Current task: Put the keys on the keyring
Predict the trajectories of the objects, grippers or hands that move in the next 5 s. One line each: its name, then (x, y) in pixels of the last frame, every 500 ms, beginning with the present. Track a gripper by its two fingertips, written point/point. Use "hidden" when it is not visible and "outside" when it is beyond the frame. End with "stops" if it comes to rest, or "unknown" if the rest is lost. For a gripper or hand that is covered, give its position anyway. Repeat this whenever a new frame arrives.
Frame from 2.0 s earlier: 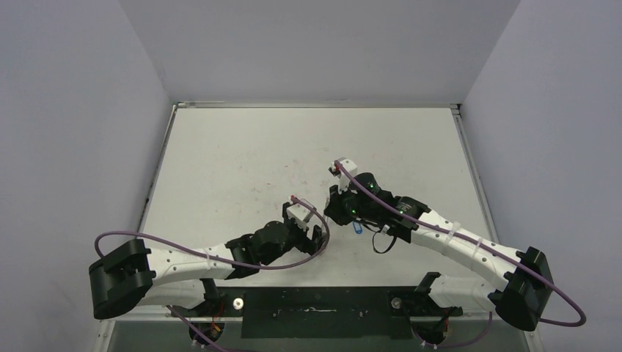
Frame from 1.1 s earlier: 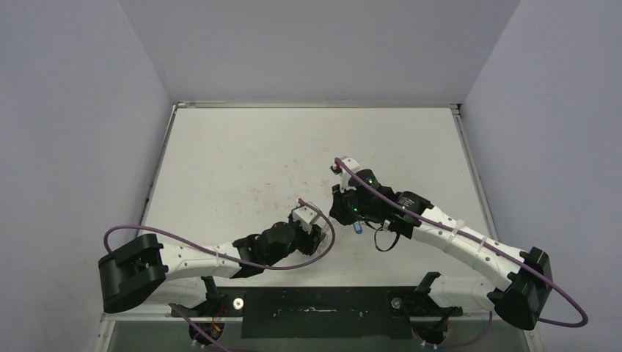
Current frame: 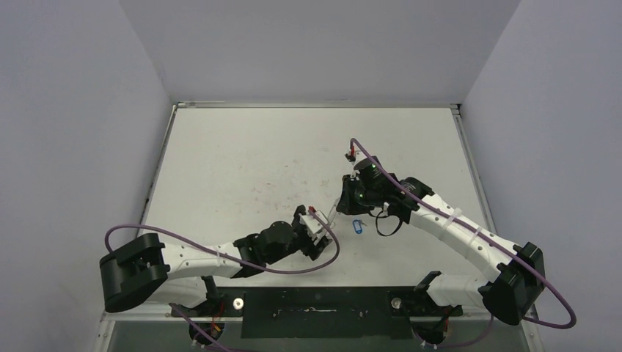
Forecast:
large metal keyring plate: (329, 217) (330, 216) (329, 218) (324, 221) (319, 221) (317, 221) stops
robot's left gripper: (318, 220)/(332, 239) (323, 221)/(330, 229) (320, 227)/(321, 229) (310, 231)/(312, 234) (310, 230)/(311, 232) (309, 229)/(310, 231) (306, 230)/(308, 232) stops
robot's right gripper: (338, 209)/(339, 209) (339, 211)/(341, 211) (339, 212)/(341, 212) (335, 216)/(338, 216) (332, 207)/(343, 208) (328, 205)/(334, 206) (326, 208)/(334, 210) (325, 209)/(331, 211) (324, 213)/(325, 214) stops

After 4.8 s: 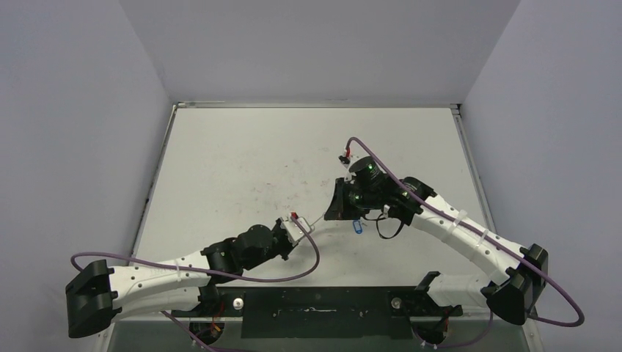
key with green tag: hidden hidden hidden (332, 221) (331, 225) (329, 221) (326, 209) (324, 199) stops
robot's right gripper: (326, 217)/(328, 217) (327, 216)/(328, 217) (326, 217)/(327, 217) (324, 218)/(325, 218) (321, 213)/(327, 216) (337, 199)/(349, 201) (319, 221)/(332, 221) (308, 227)/(319, 228) (305, 218)/(310, 220) (308, 212)/(310, 212) (306, 213)/(311, 215)

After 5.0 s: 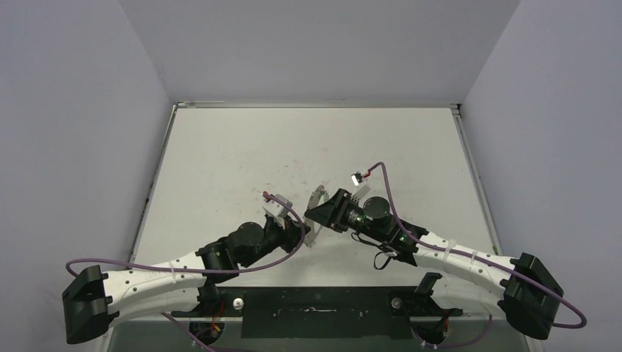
robot's left gripper: (308, 225)/(310, 227) (301, 228)/(303, 231) (296, 231)/(297, 234) (294, 230)/(300, 245) (302, 231)/(309, 246) (309, 227)/(317, 242) (313, 228)/(316, 235) (314, 232)/(315, 234) (315, 236)/(316, 238) (315, 231)/(317, 233) (311, 230)/(313, 233)
robot's right gripper: (305, 213)/(311, 216) (303, 214)/(314, 218) (308, 218)/(311, 220) (313, 220)/(314, 220) stops

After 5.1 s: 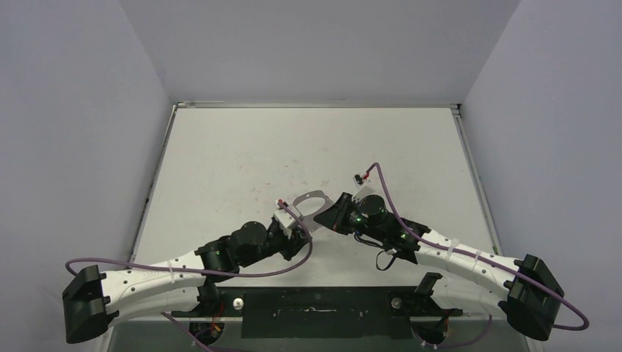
robot's left gripper: (307, 231)/(311, 236) (303, 227)/(312, 239) (294, 225)/(302, 244) (298, 224)/(305, 242) (301, 230)/(302, 233) (300, 231)/(302, 234) (302, 223)/(304, 225) stops

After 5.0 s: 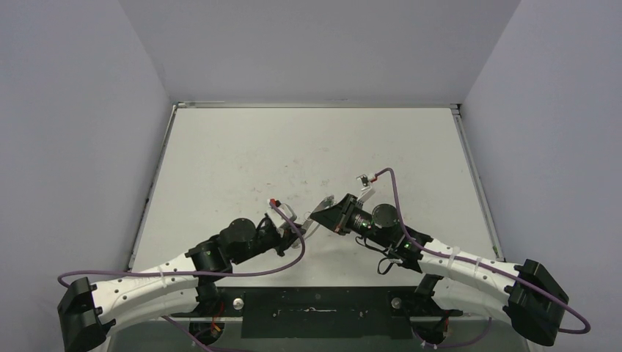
large metal keyring plate: (313, 220) (312, 220) (311, 218) (310, 218) (312, 221) (312, 221) (311, 220) (310, 219) (309, 222) (308, 227) (307, 232)
robot's left gripper: (304, 227)/(305, 229) (304, 227)/(305, 229) (302, 223)/(303, 226) (301, 224)/(303, 226) (303, 227)/(304, 229) (303, 228)/(305, 230) (302, 227)/(304, 229) (300, 224)/(302, 226) (296, 217)/(307, 232) (297, 210)/(311, 223) (304, 217)/(315, 223)
robot's right gripper: (311, 215)/(312, 215) (314, 216)/(315, 217) (315, 217)/(319, 218) (316, 217)/(328, 209) (315, 222)/(320, 217) (311, 219)/(316, 215) (311, 215)/(312, 214) (312, 214)/(313, 214) (312, 213)/(313, 213) (318, 221)/(319, 221) (317, 220)/(318, 219)

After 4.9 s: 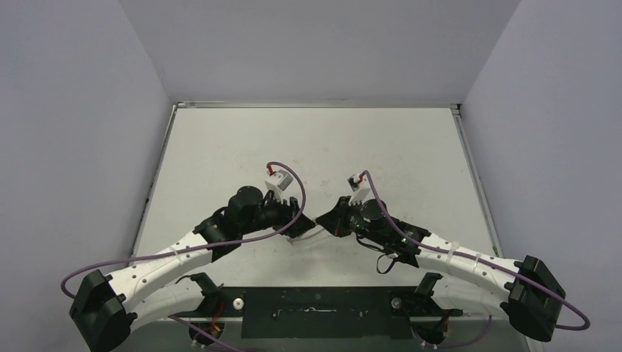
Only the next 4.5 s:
key with green tag: hidden hidden hidden hidden (319, 212) (319, 218) (322, 220) hidden hidden (325, 238)
robot's left gripper: (303, 216)/(314, 223) (311, 218)/(316, 221) (312, 220)/(313, 221) (302, 225)/(303, 226) stops
robot's right gripper: (317, 220)/(318, 219) (315, 221)/(316, 220) (316, 222)/(317, 222) (311, 218)/(326, 213) (332, 211)/(352, 207) (323, 225)/(336, 220) (320, 225)/(330, 220) (317, 225)/(329, 219) (314, 227)/(324, 217) (319, 222)/(330, 209)

